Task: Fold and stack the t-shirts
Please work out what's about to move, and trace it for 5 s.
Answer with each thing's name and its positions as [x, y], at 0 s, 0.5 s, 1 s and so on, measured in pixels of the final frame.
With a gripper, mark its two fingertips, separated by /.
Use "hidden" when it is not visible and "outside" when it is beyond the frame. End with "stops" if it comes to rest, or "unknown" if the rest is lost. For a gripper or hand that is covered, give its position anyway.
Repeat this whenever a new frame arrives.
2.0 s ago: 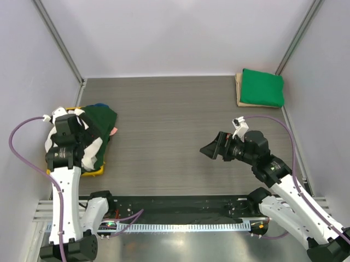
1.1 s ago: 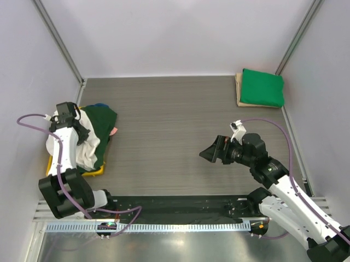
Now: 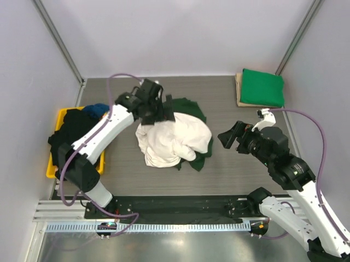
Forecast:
white t-shirt with dark green sleeves: [176, 134] [179, 133] [179, 132] [179, 130] [186, 109] [195, 136] [194, 136] [194, 136] [196, 135] [194, 135] [190, 134]
robot's left gripper: [155, 123]/[174, 119] [135, 144]/[154, 140] [134, 167]/[152, 160] [154, 148]/[154, 148] [147, 92]/[152, 90] [132, 159]/[147, 155] [137, 164]/[148, 158] [144, 156]/[144, 156] [122, 124]/[122, 124] [136, 136]/[136, 136] [135, 140]/[135, 140]
robot's right gripper: [218, 135]/[236, 138] [202, 170]/[217, 173] [193, 167]/[195, 168] [191, 137]/[191, 137] [240, 99]/[241, 99] [238, 145]/[238, 145] [236, 144]/[236, 144] [236, 144]/[236, 144] [256, 121]/[256, 121] [223, 127]/[239, 135] [227, 157]/[238, 165]

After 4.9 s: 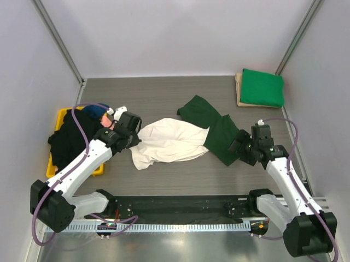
white t-shirt with dark green sleeves: [190, 134] [190, 134] [187, 133] [193, 134] [196, 143] [186, 146] [178, 147] [178, 146] [178, 140] [178, 128] [178, 128]
robot's left gripper: [135, 140]/[135, 140] [135, 141]/[135, 141] [133, 138]/[133, 138] [113, 121]/[113, 121] [79, 127]/[79, 127] [117, 84]/[117, 84] [118, 114]/[132, 108] [126, 129]/[139, 123] [132, 113]/[144, 108] [132, 109]/[144, 103] [117, 130]/[131, 120]
robot's right gripper: [227, 149]/[240, 158] [225, 157]/[233, 163] [227, 154]/[227, 154] [261, 116]/[261, 116] [348, 143]/[348, 142] [249, 51]/[249, 51] [213, 98]/[226, 101] [210, 112]/[222, 116] [212, 99]/[223, 104] [208, 86]/[219, 91] [206, 128]/[220, 133]

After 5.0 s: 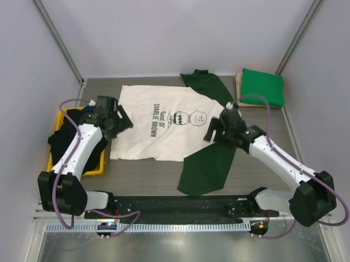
white t-shirt with dark green sleeves: [178, 128] [178, 128] [178, 128] [181, 128] [184, 125] [184, 115] [183, 110] [183, 109] [183, 109] [189, 111] [189, 112]
robot's left gripper: [118, 135]/[131, 126] [115, 157]/[128, 147] [115, 161]/[127, 151] [120, 153]/[121, 152] [122, 147]/[122, 147] [124, 129]/[124, 129] [116, 123]/[128, 116] [111, 137]/[124, 128] [112, 145]/[125, 134] [115, 143]/[127, 134] [124, 138]/[131, 133]
robot's right gripper: [205, 137]/[220, 142] [211, 176]/[225, 183] [214, 177]/[215, 177] [226, 165]/[227, 165] [232, 159]/[233, 159] [229, 126]/[230, 126] [215, 88]/[227, 96] [228, 120]/[241, 128] [231, 127]/[241, 134] [245, 136]/[246, 136] [242, 137]/[242, 137]

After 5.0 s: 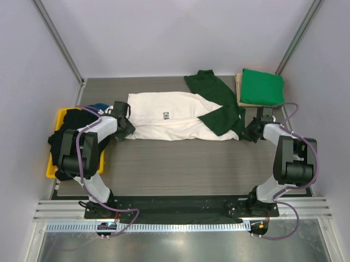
white t-shirt with dark green sleeves: [189, 111] [187, 116] [186, 124] [185, 134] stops
robot's left gripper: [124, 139]/[131, 133] [125, 110]/[125, 110] [115, 153]/[115, 153] [111, 157]/[120, 148] [106, 132]/[118, 125] [105, 146]/[118, 140] [106, 146]/[119, 140] [106, 144]/[119, 138] [118, 119]/[126, 115] [119, 117]/[126, 114] [122, 116]/[126, 114]
robot's right gripper: [242, 137]/[242, 137] [244, 123]/[244, 124] [248, 156]/[248, 156] [246, 152]/[254, 164] [231, 104]/[245, 112] [207, 78]/[219, 82] [199, 82]/[207, 84] [205, 85]/[205, 85] [208, 77]/[208, 77] [206, 86]/[206, 86] [206, 92]/[206, 93]

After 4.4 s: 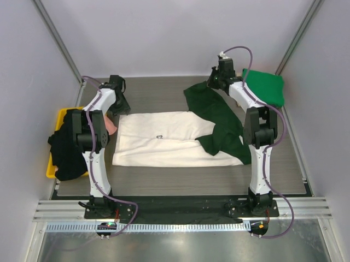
white t-shirt with dark green sleeves: [185, 134] [185, 135] [185, 136] [184, 138] [183, 142] [183, 145] [183, 146] [182, 145] [179, 139] [174, 133] [172, 136]
robot's left gripper: [119, 117]/[126, 114] [121, 116]/[127, 113] [125, 114]/[125, 114] [123, 114]/[123, 114] [120, 118]/[120, 118] [118, 124]/[118, 124] [107, 132]/[119, 125] [127, 131]/[138, 126] [134, 148]/[143, 143] [148, 156]/[156, 151] [172, 181]/[181, 176]
robot's right gripper: [206, 84]/[206, 84] [206, 92]/[206, 92] [213, 89]/[214, 89] [228, 106]/[228, 106] [241, 127]/[241, 127] [248, 140]/[248, 140] [244, 152]/[253, 164] [228, 150]/[238, 160] [213, 136]/[224, 145] [192, 104]/[202, 110] [174, 91]/[183, 95]

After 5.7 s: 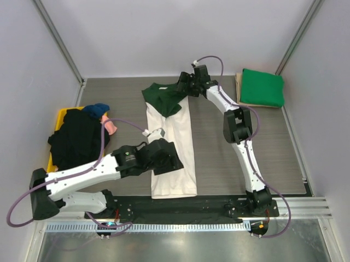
white t-shirt with dark green sleeves: [170, 139] [170, 139] [170, 139] [170, 139] [170, 139] [170, 139] [170, 134] [170, 129] [170, 124] [170, 122] [170, 120]
robot's left gripper: [170, 169]/[183, 165] [129, 160]/[146, 157] [118, 164]/[135, 161] [138, 183]/[151, 180] [147, 192]/[157, 189] [152, 194]/[160, 191] [158, 193]/[158, 193] [154, 174]/[154, 174] [149, 150]/[149, 150] [149, 134]/[149, 134] [150, 126]/[150, 126]
robot's right gripper: [174, 90]/[186, 94] [162, 94]/[177, 94] [161, 109]/[170, 108] [187, 134]/[203, 134] [192, 184]/[206, 184] [190, 192]/[193, 192] [193, 197]/[193, 197] [193, 171]/[193, 171] [194, 148]/[195, 148] [192, 132]/[192, 132] [190, 126]/[190, 126]

